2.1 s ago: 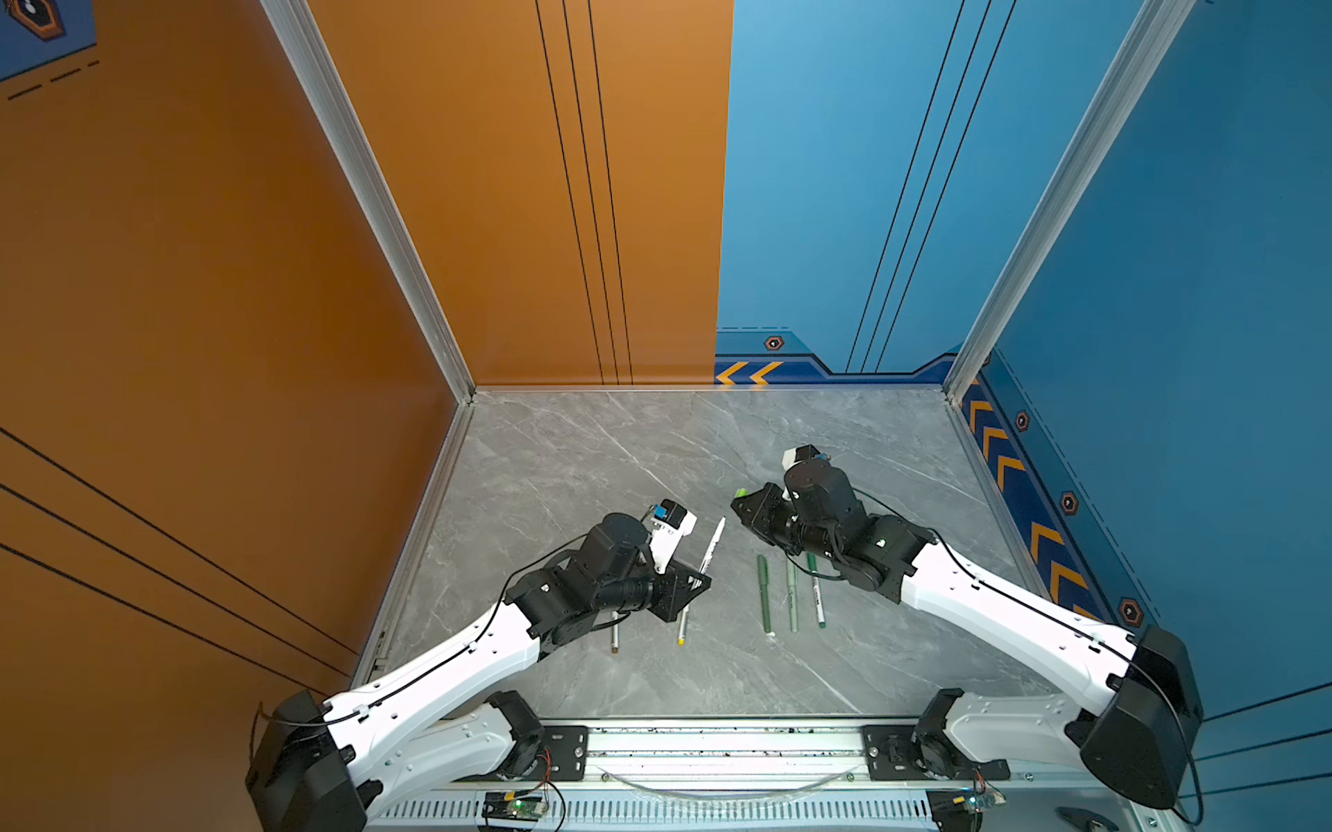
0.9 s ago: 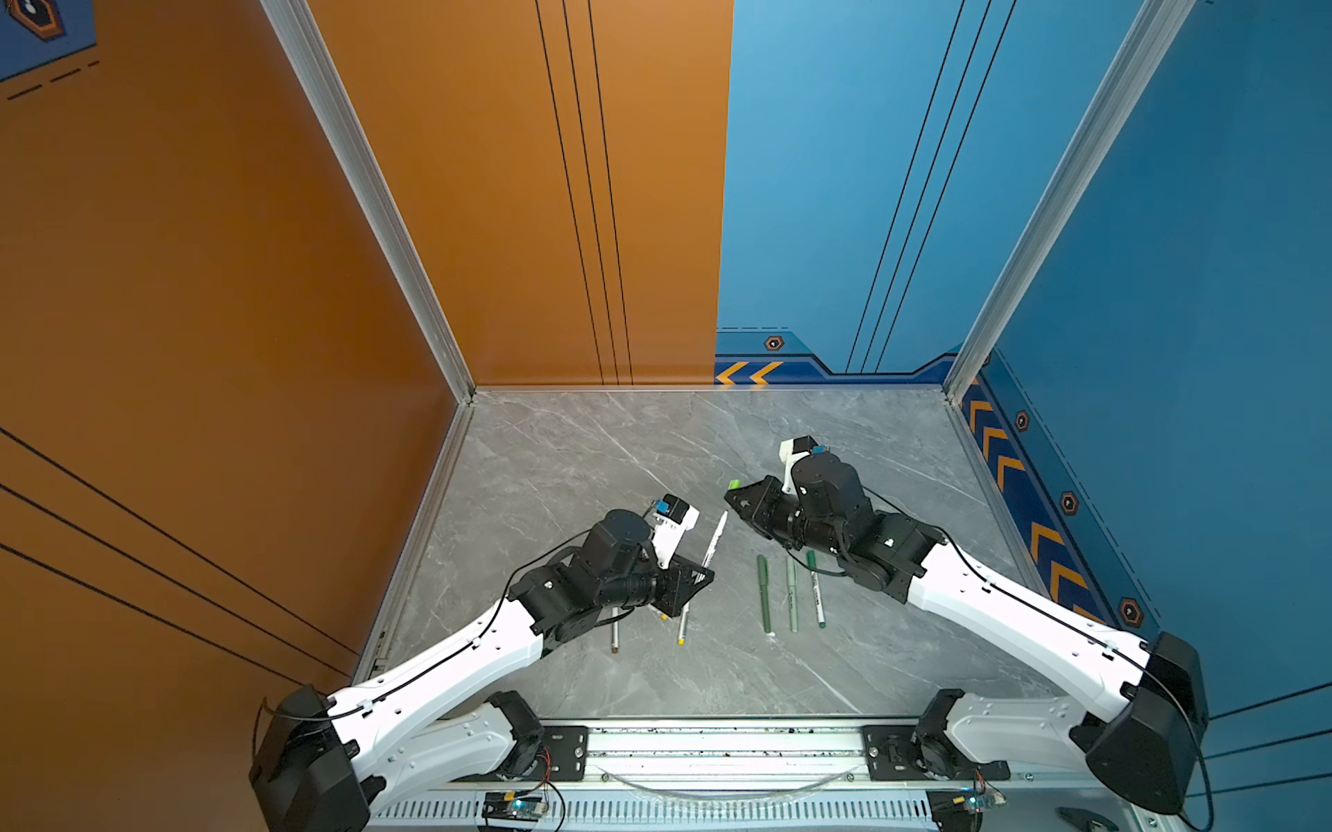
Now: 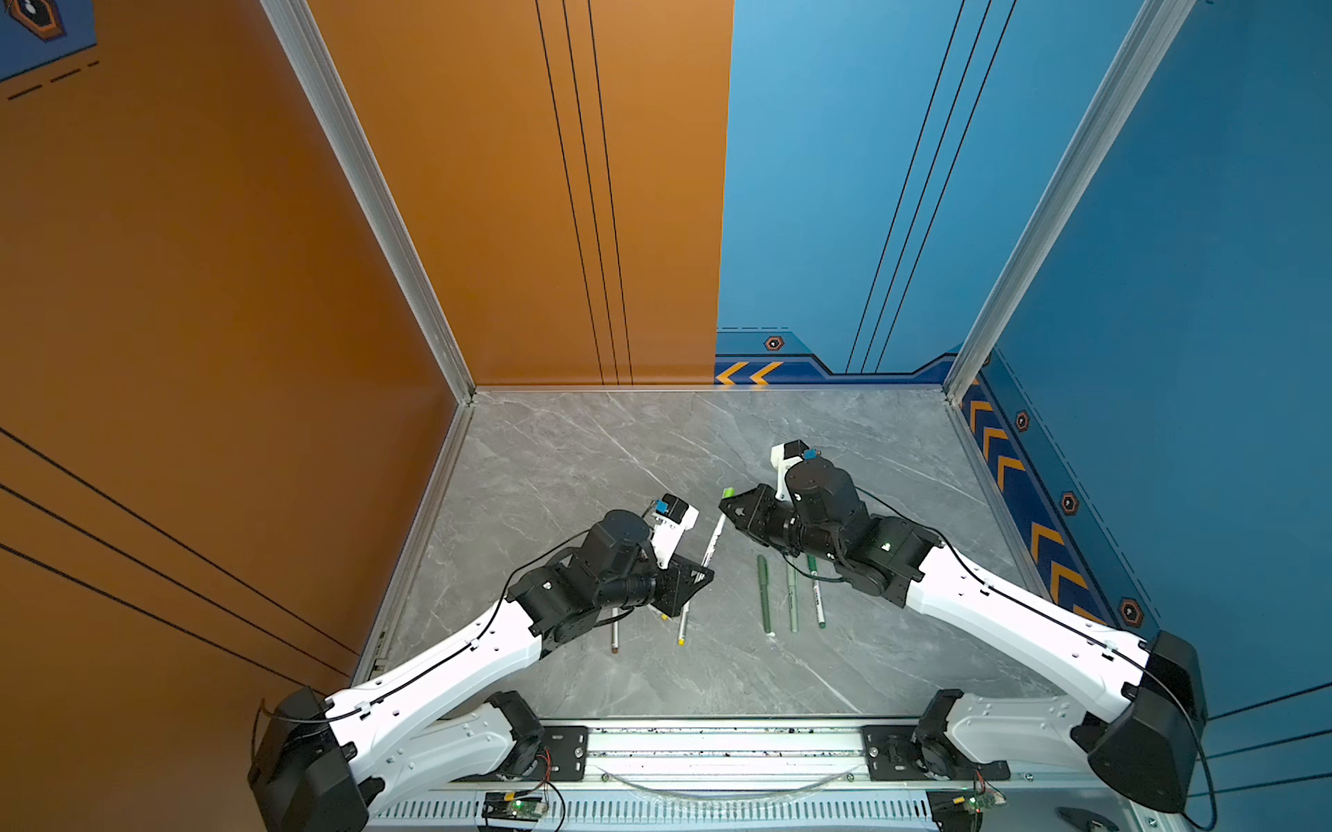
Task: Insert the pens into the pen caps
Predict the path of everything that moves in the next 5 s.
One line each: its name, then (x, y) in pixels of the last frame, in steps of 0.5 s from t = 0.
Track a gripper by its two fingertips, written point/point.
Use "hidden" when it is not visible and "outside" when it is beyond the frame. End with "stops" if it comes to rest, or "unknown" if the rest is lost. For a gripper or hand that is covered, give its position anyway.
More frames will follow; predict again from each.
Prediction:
white pen with lime-green end: (710, 547) (705, 544) (703, 537) (698, 530) (710, 538) (714, 531) (725, 532) (739, 536) (743, 555) (733, 595) (730, 605)
lime-green pen cap: (726, 497) (717, 504) (714, 501) (708, 494) (719, 504) (719, 494) (731, 494) (748, 497) (758, 499) hidden hidden
robot's left gripper: (709, 572)/(712, 574) (703, 576)/(706, 577) (708, 554)/(712, 555) (695, 546)/(699, 547) (712, 547)/(716, 549) (717, 546)/(721, 548) (720, 546)/(723, 547) (708, 545)/(729, 554) (656, 538)/(689, 553) stops
robot's right gripper: (722, 506)/(725, 508) (706, 526)/(710, 527) (706, 516)/(710, 517) (694, 516)/(697, 518) (702, 504)/(712, 508) (697, 520)/(711, 523) (711, 524)/(715, 525) (738, 508)/(741, 509) (739, 564)/(743, 565) (729, 595)/(733, 596) (730, 599)/(733, 599)

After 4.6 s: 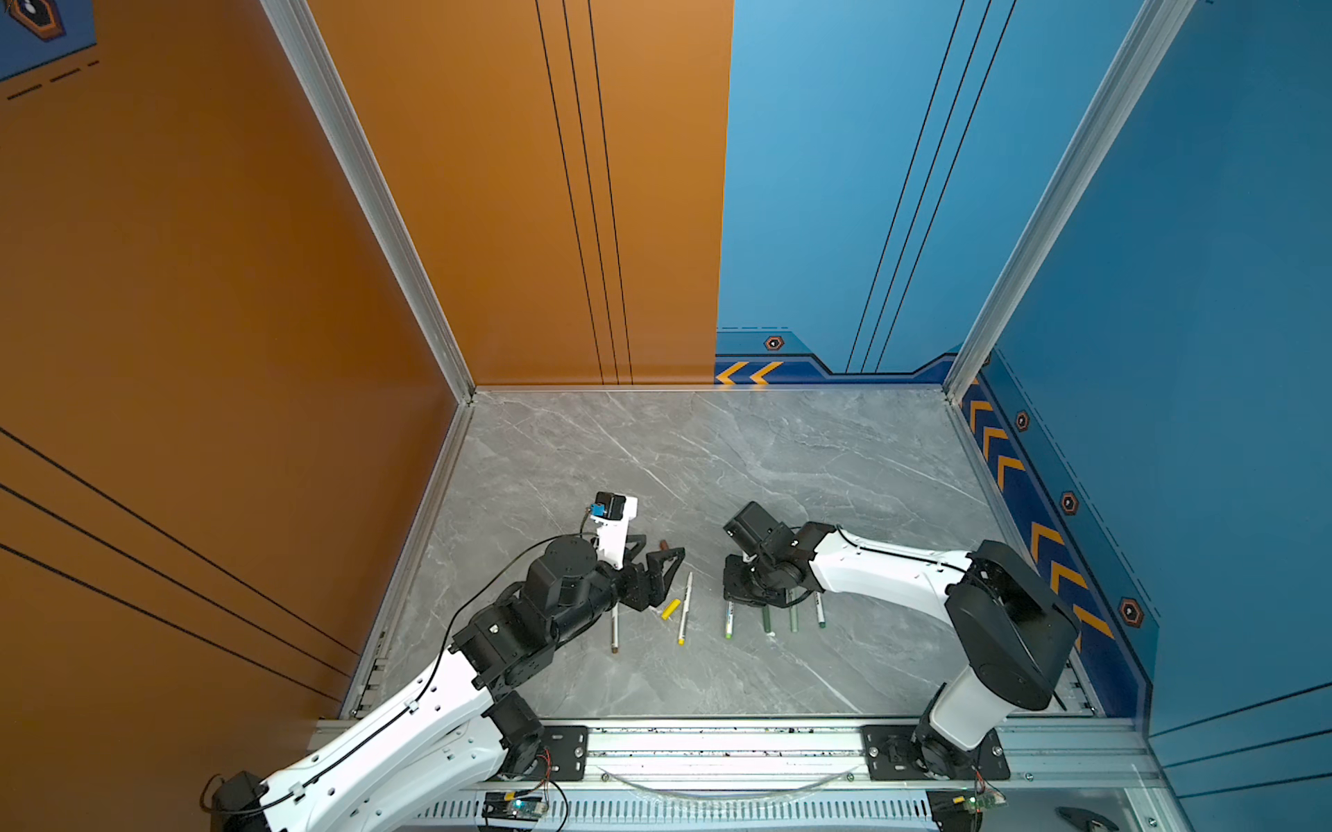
white pen with yellow end: (685, 609) (685, 609) (685, 609) (685, 609) (685, 609) (687, 609) (693, 609) (696, 597) (687, 564) (680, 537) (673, 536)
robot's left gripper: (648, 539)/(683, 552) (646, 537)/(681, 550) (643, 536)/(678, 547) (636, 537)/(672, 548) (607, 545)/(643, 544) (608, 554)/(643, 546) (607, 552)/(643, 545) (607, 550)/(643, 542) (637, 545)/(664, 545) (671, 552)/(686, 554) (679, 553)/(681, 553)
robot's right gripper: (729, 595)/(732, 596) (730, 600)/(734, 601) (730, 600)/(737, 601) (720, 590)/(732, 591) (685, 599)/(705, 597) (682, 596)/(702, 594) (688, 591)/(698, 590) (693, 588)/(697, 588) (681, 511)/(684, 512) stops

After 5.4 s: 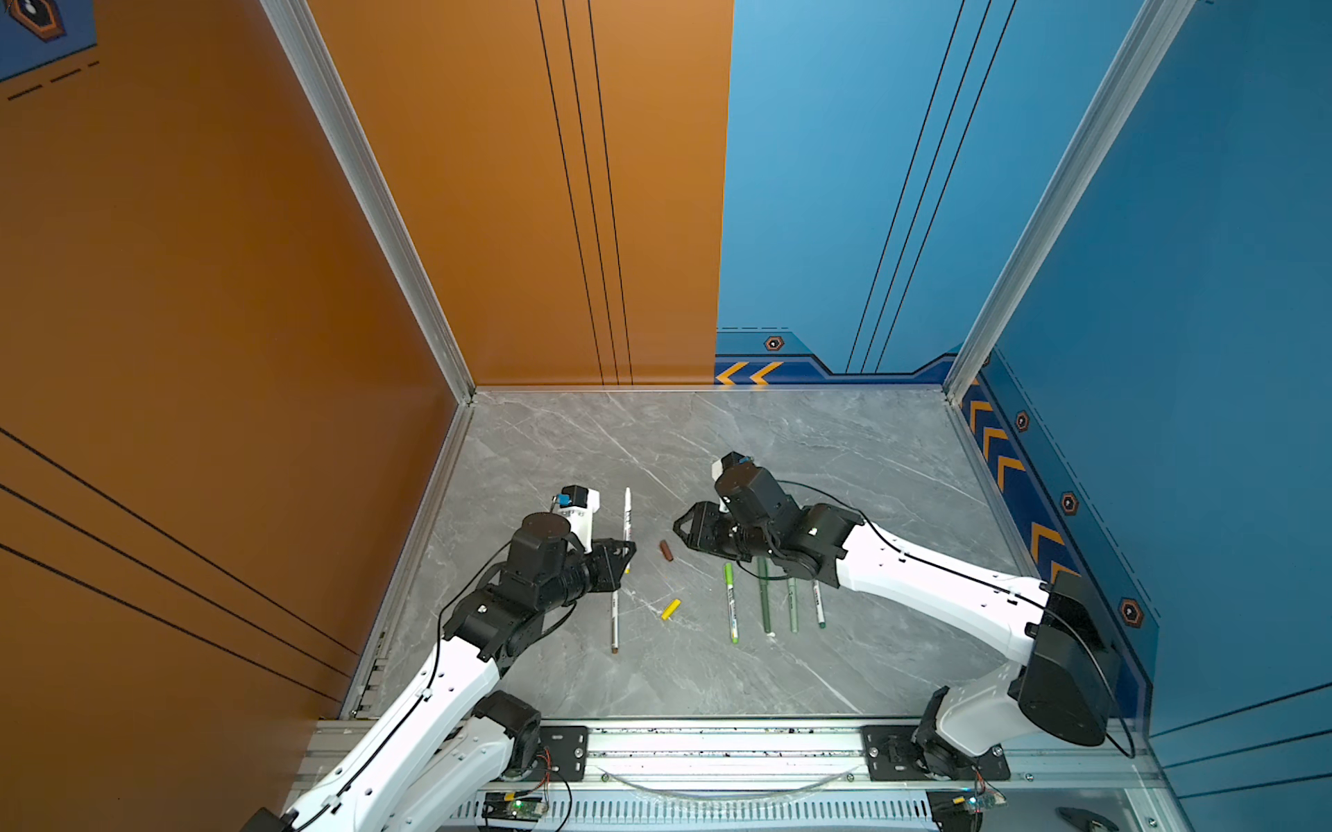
white pen with yellow end: (626, 532) (614, 536) (601, 540) (594, 544) (616, 549) (665, 564) (674, 563) stops
yellow pen cap: (670, 609) hidden hidden hidden hidden (715, 496) (699, 506) stops
robot's left gripper: (630, 545)/(634, 545) (596, 558)/(600, 557) (595, 558)/(599, 558) (595, 559)/(599, 558) (617, 562)/(621, 562) (665, 579)/(668, 581) stops
robot's right gripper: (675, 527)/(693, 533) (664, 600)/(689, 601) (668, 608)/(682, 608) (672, 609)/(675, 609) (683, 540)/(686, 541) (718, 486)/(721, 488) (691, 503)/(694, 505) (690, 503)/(693, 505) (692, 500)/(695, 502) (699, 492)/(701, 493) (694, 501)/(697, 503)

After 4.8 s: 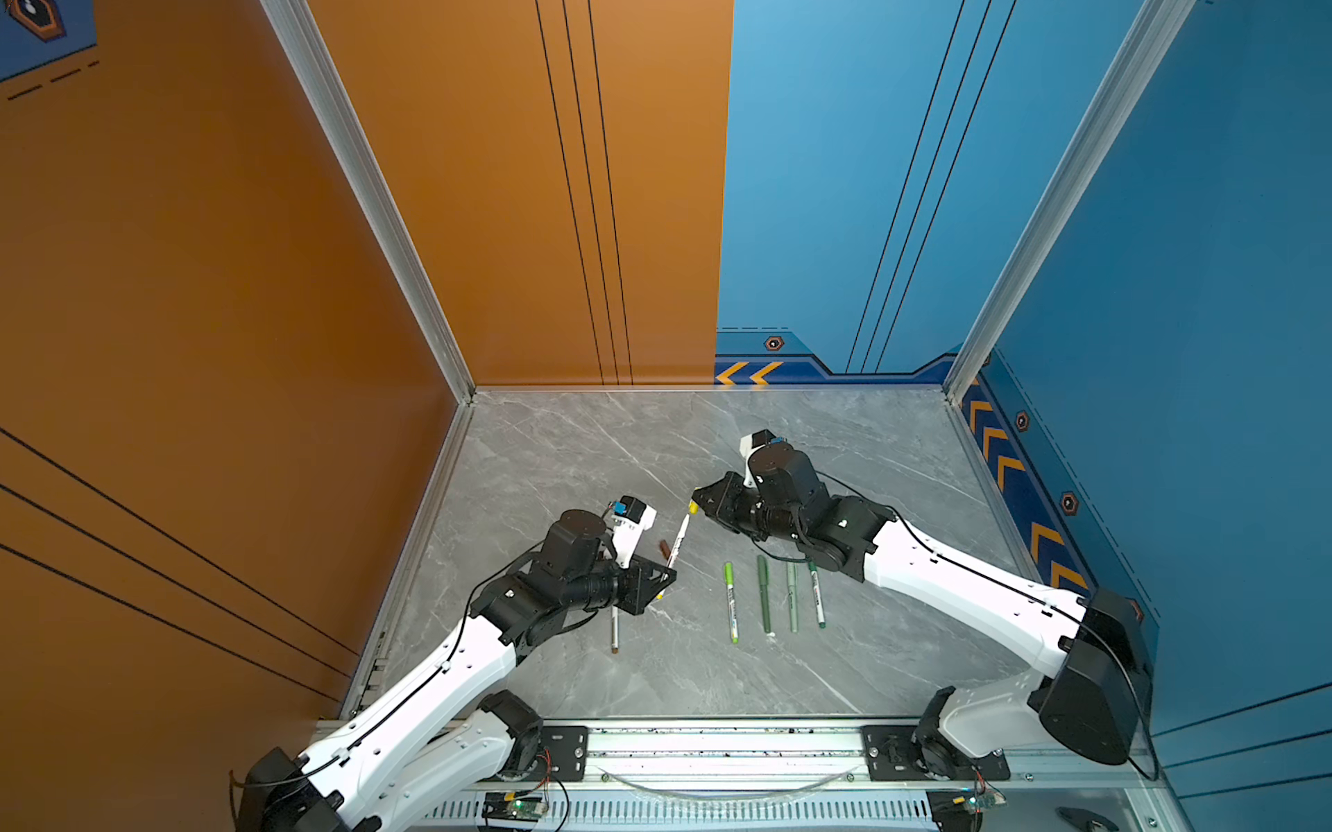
white pen with yellow end: (674, 557) (674, 557) (674, 557) (674, 557) (674, 557) (674, 557) (674, 558) (669, 561) (664, 551) (662, 533) (659, 526)
yellow pen cap: (695, 503) (691, 512) (697, 505) (695, 504) (691, 502) (691, 507) (689, 512) (681, 521) (671, 521) (666, 507) (663, 496)
robot's left gripper: (672, 573)/(675, 574) (672, 572)/(675, 574) (672, 572)/(675, 573) (672, 572)/(675, 574) (672, 573)/(675, 574) (672, 573)/(675, 574) (672, 573)/(675, 574) (670, 573)/(674, 574) (668, 567)/(671, 568) (662, 545)/(666, 546) (661, 539)/(665, 540)
robot's right gripper: (696, 496)/(699, 498) (693, 503)/(696, 505) (698, 498)/(701, 500) (694, 498)/(697, 500) (692, 493)/(695, 495) (690, 499)/(693, 500) (692, 502)/(695, 503) (680, 517)/(683, 518) (671, 521)/(674, 522) (661, 507)/(664, 508) (664, 493)/(667, 495)

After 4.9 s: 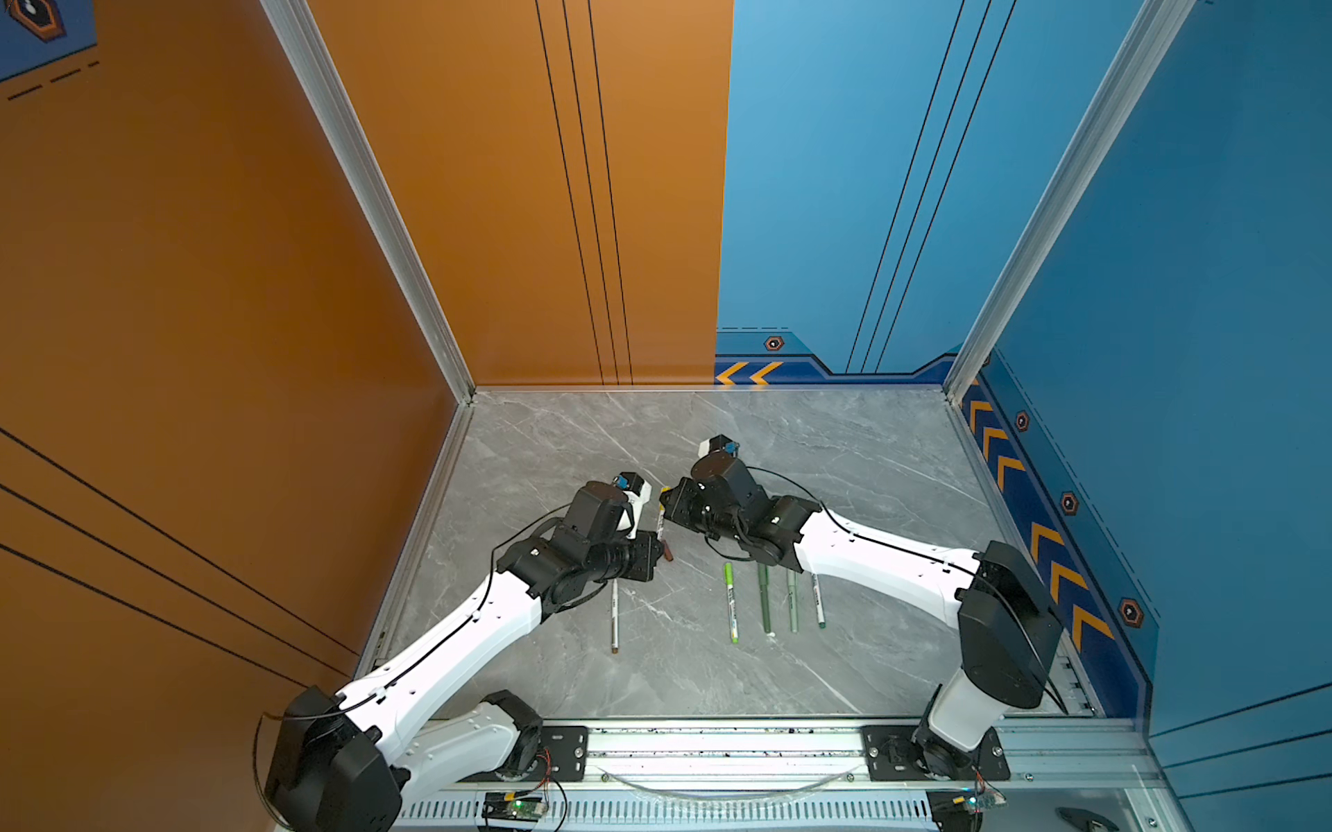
white pen with yellow end: (660, 528) (659, 521) (662, 520) (680, 543) (693, 573) (694, 604) stops
yellow pen cap: (664, 499) (662, 485) (664, 479) (684, 502) (695, 535) (692, 568) stops
robot's left gripper: (661, 543)/(665, 544) (660, 530)/(663, 532) (660, 528)/(663, 529) (641, 538)/(672, 547) (610, 544)/(652, 558) (608, 545)/(650, 557) (606, 544)/(648, 555) (601, 546)/(643, 556) (578, 575)/(611, 567) (597, 608)/(627, 604) (607, 626)/(628, 624)
robot's right gripper: (661, 501)/(664, 503) (652, 494)/(667, 499) (653, 515)/(657, 515) (682, 506)/(685, 507) (689, 581)/(693, 582) (690, 602)/(694, 602) (693, 607)/(700, 608) (695, 605)/(704, 605) (679, 549)/(689, 550) stops

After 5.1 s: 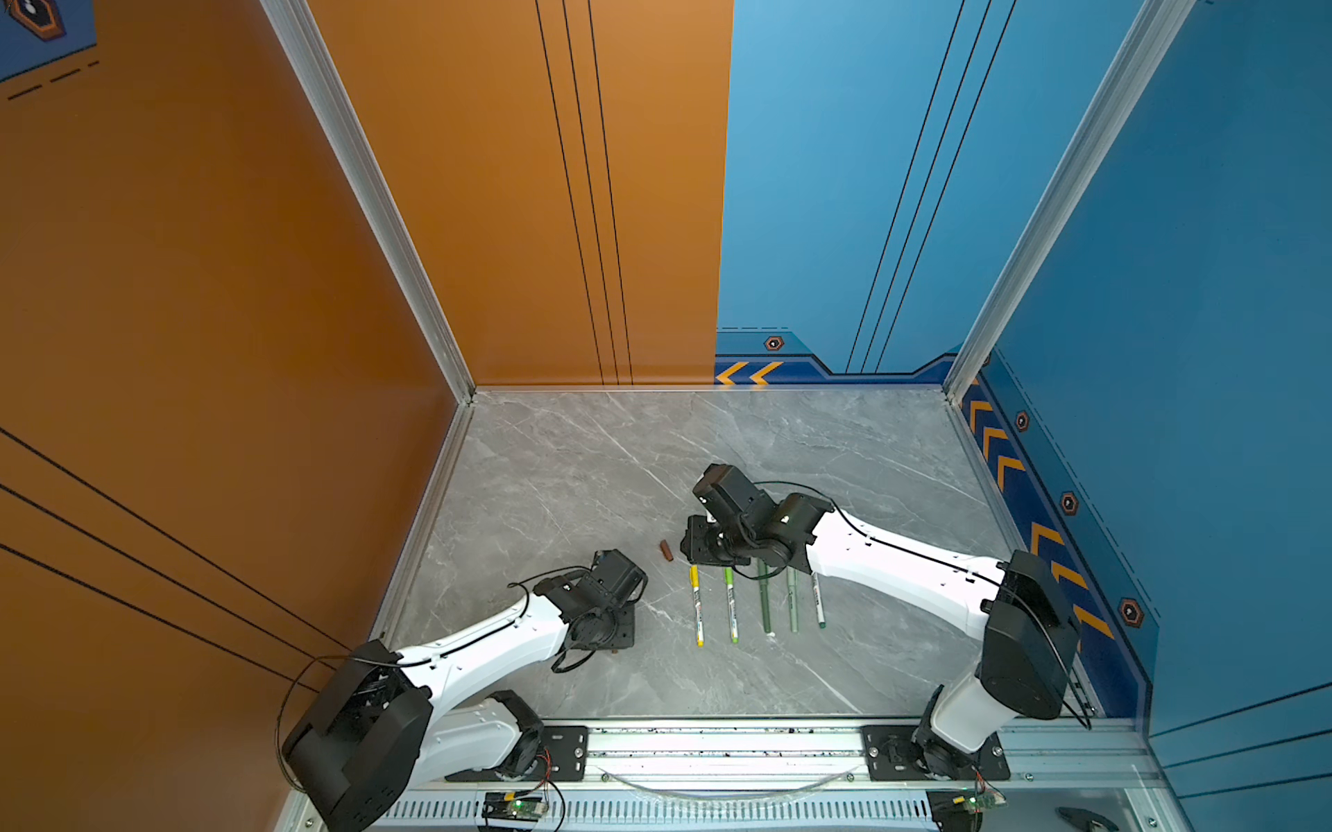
white pen with brown end: (614, 616) (619, 611) (648, 569) (664, 548) (667, 547) (670, 545) (668, 547) (668, 547) (662, 549) (659, 550) (647, 555)
robot's left gripper: (610, 627)/(626, 626) (620, 618)/(623, 618) (655, 562)/(657, 562) (665, 557)/(667, 557) (667, 556)/(669, 556) (668, 554)/(671, 554) (660, 554)/(675, 555) (665, 554)/(674, 555) (665, 554)/(673, 555) (667, 555)/(671, 555) (654, 562)/(657, 562)
robot's right gripper: (682, 547)/(692, 548) (682, 546)/(692, 547) (685, 512)/(701, 518) (664, 521)/(681, 527) (665, 529)/(676, 532) (663, 527)/(666, 528) (662, 529)/(665, 530) (660, 530)/(662, 531) (655, 532)/(658, 533) (651, 530)/(662, 532) (676, 527)/(691, 529)

